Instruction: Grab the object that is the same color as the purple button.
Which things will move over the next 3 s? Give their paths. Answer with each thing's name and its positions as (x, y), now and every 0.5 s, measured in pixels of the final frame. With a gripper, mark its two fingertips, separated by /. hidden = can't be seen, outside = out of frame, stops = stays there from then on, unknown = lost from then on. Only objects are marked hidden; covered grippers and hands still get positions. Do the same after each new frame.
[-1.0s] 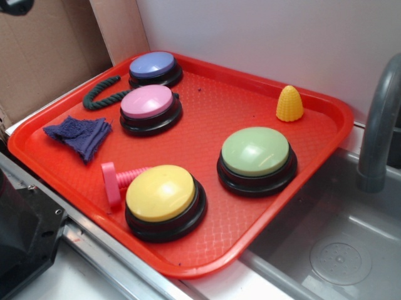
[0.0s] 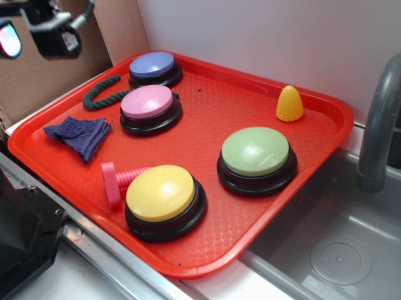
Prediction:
purple cloth: (80, 136) (80, 136) (80, 136) (82, 136) (85, 137) (86, 130) (86, 76)
robot's right gripper: (16, 56)/(65, 56) (40, 113)/(88, 105) (58, 141)/(104, 134) (77, 152)/(117, 146) (84, 151)/(105, 147) (86, 151)/(98, 149) (77, 88)/(90, 87)

